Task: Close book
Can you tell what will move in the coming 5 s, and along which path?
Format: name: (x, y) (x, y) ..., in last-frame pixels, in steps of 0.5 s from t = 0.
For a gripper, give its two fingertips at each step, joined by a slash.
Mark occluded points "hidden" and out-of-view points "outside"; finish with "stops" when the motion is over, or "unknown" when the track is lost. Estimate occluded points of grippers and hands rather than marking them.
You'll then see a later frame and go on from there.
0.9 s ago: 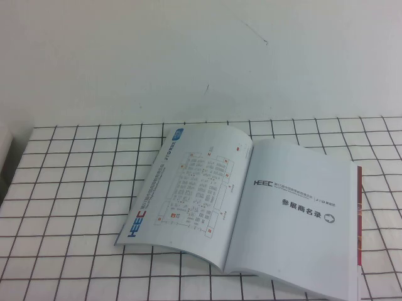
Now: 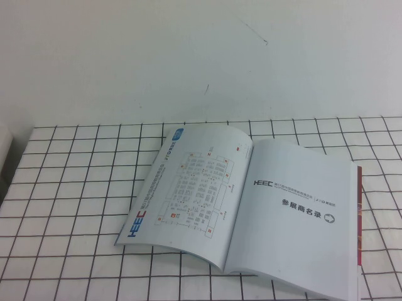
HEEC show catalogue book: (242, 208) (242, 208) (242, 208) (242, 208) (242, 208) (242, 208) (242, 208) (253, 207) (281, 208) (300, 215) (302, 219)
left gripper: outside outside outside outside outside outside outside (168, 184)/(167, 192) (216, 172)/(214, 185) (190, 129)/(190, 153) (80, 135)/(82, 190)
right gripper: outside outside outside outside outside outside outside (295, 216)/(300, 225) (319, 195)/(325, 204) (354, 165)/(361, 173) outside

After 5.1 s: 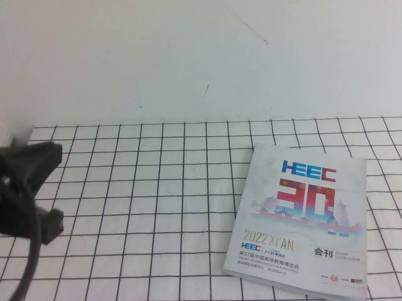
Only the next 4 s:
left gripper: (61, 152)/(62, 221) (34, 235)/(33, 300) (38, 238)/(36, 300) (28, 249)/(26, 300) outside outside outside outside outside

